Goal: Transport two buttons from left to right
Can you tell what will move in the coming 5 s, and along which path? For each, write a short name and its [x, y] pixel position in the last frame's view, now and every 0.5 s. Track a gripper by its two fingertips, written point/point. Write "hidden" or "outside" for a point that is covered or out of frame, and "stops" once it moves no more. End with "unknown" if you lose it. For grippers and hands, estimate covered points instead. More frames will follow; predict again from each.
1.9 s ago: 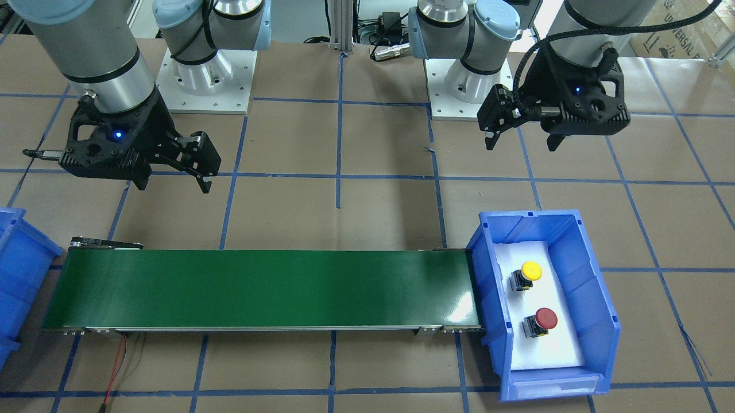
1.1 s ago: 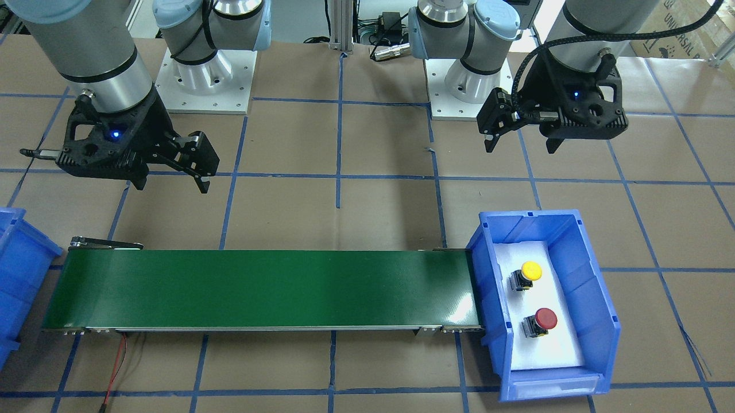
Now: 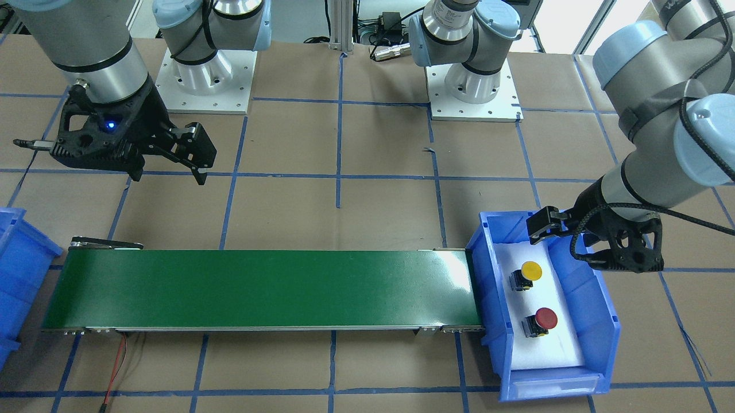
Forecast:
yellow push button: [527, 275] [527, 275] [527, 275] [527, 275] [546, 275] [531, 279] [490, 284] [449, 290] [431, 293] [429, 292] [422, 292]
robot's left gripper: [578, 247]/[530, 244] [562, 276]/[518, 271] [547, 281]/[506, 277] [528, 281]/[509, 279] [542, 282]/[525, 281] [558, 266]/[539, 264] [491, 266]/[471, 265] [445, 287]/[427, 285] [440, 295]/[419, 292] [456, 292]/[410, 286] [539, 306]/[487, 307]

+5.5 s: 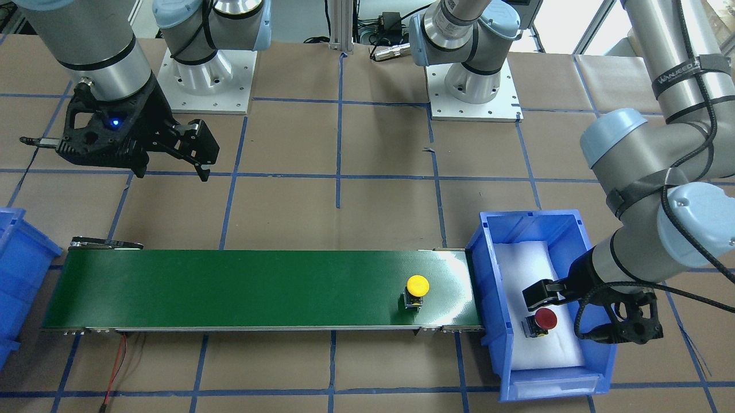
yellow push button: [416, 291] [408, 291] [401, 291] [394, 291] [386, 291] [380, 291] [373, 291] [365, 291] [359, 291] [353, 291] [345, 291]
red push button: [541, 322] [541, 322] [541, 322] [541, 322] [534, 312] [516, 288] [499, 264] [457, 281] [437, 291] [434, 291] [430, 290]
robot's left gripper: [574, 307]/[529, 311] [572, 319]/[528, 321] [562, 331]/[519, 333] [545, 332]/[518, 334] [545, 326]/[529, 326] [556, 287]/[539, 288] [500, 270]/[481, 271] [452, 276]/[434, 276] [448, 298]/[430, 298] [450, 299]/[418, 300] [474, 287]/[424, 289]
robot's right gripper: [201, 176]/[140, 171] [198, 177]/[137, 171] [194, 178]/[133, 172] [192, 176]/[131, 171] [180, 175]/[119, 166] [163, 194]/[100, 192] [102, 212]/[35, 228] [59, 232]/outside [61, 265]/[26, 314] [78, 274]/[57, 324] [86, 268]/[63, 317]

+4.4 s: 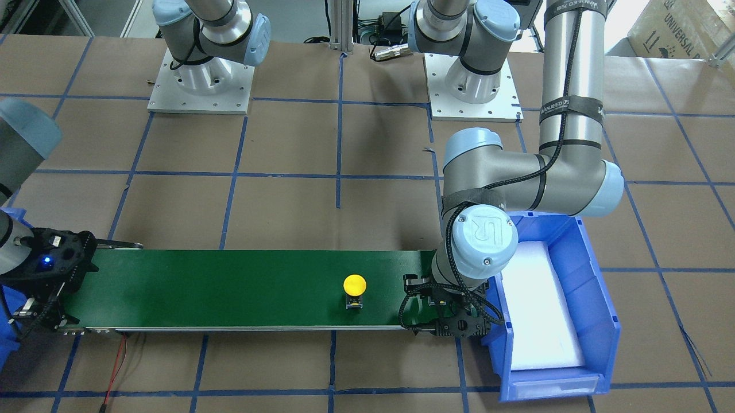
yellow push button: [354, 291] [347, 291] [339, 291] [333, 291] [327, 291] [320, 291] [314, 291] [307, 291] [300, 291] [294, 291] [286, 291]
red push button: [435, 291] [431, 290] [426, 289] [420, 289] [414, 289] [408, 289] [401, 289] [394, 289] [388, 289] [382, 289] [375, 289]
robot's left gripper: [446, 299]/[421, 300] [470, 290]/[420, 293] [510, 253]/[456, 256] [537, 189]/[483, 192] [533, 172]/[480, 172] [533, 158]/[480, 158] [528, 160]/[476, 160] stops
robot's right gripper: [76, 273]/[53, 323] [87, 268]/[66, 317] [82, 265]/[56, 314] [93, 264]/[71, 313] [94, 264]/[75, 313] [96, 266]/[81, 314] [97, 265]/[81, 315] [97, 265]/[80, 314] [98, 265]/[80, 314] [102, 265]/[86, 314] [113, 267]/[98, 316]

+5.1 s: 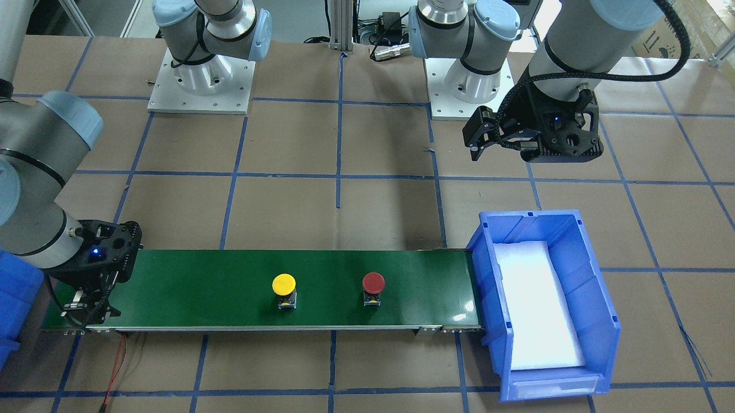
yellow push button: [285, 291] [278, 291] [271, 291] [263, 291] [256, 291] [249, 291] [242, 291] [234, 291] [226, 291] [218, 291] [211, 291]
red push button: [373, 289] [366, 289] [359, 289] [352, 289] [344, 289] [337, 289] [330, 289] [323, 289] [315, 289] [308, 289] [300, 289]

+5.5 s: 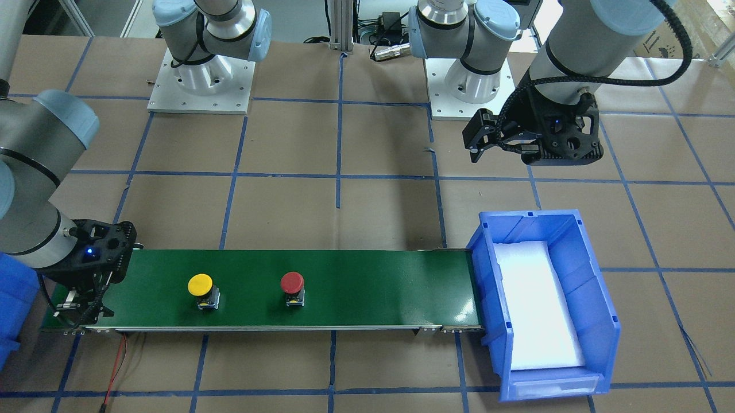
yellow push button: [203, 291] [195, 291] [188, 291] [179, 291] [172, 291] [165, 291] [157, 291] [150, 291] [100, 291] [41, 291] hidden
red push button: [293, 289] [285, 289] [277, 289] [270, 289] [262, 289] [255, 289] [247, 289] [239, 289] [232, 289] [224, 289] [217, 289]
robot's right gripper: [108, 267]/[91, 316] [114, 266]/[97, 315] [123, 266]/[108, 315] [125, 267]/[109, 315] [125, 266]/[109, 314] [139, 266]/[124, 314] [143, 266]/[129, 314] [142, 268]/[130, 314] [120, 287]/[115, 306] [57, 289]/[47, 309] outside

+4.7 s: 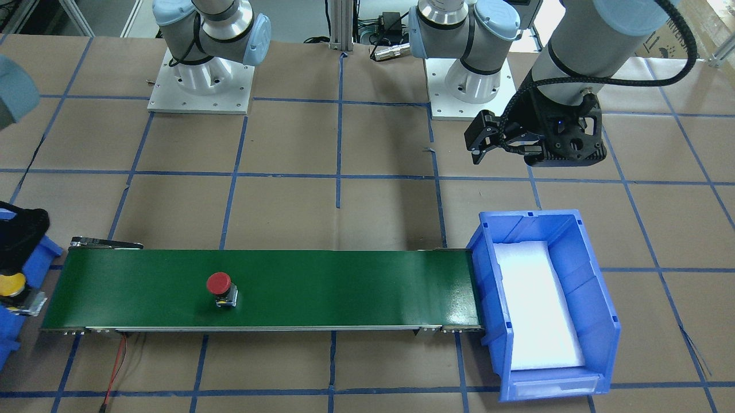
red push button: [222, 289] [213, 289] [205, 289] [196, 289] [188, 289] [180, 289] [172, 289] [163, 289] [155, 289] [147, 289] [141, 289]
robot's right gripper: outside outside outside outside outside outside [33, 258]/[14, 309] [72, 258]/[52, 306] [73, 261]/[52, 310] [73, 263]/[52, 311] [85, 264]/[66, 313]

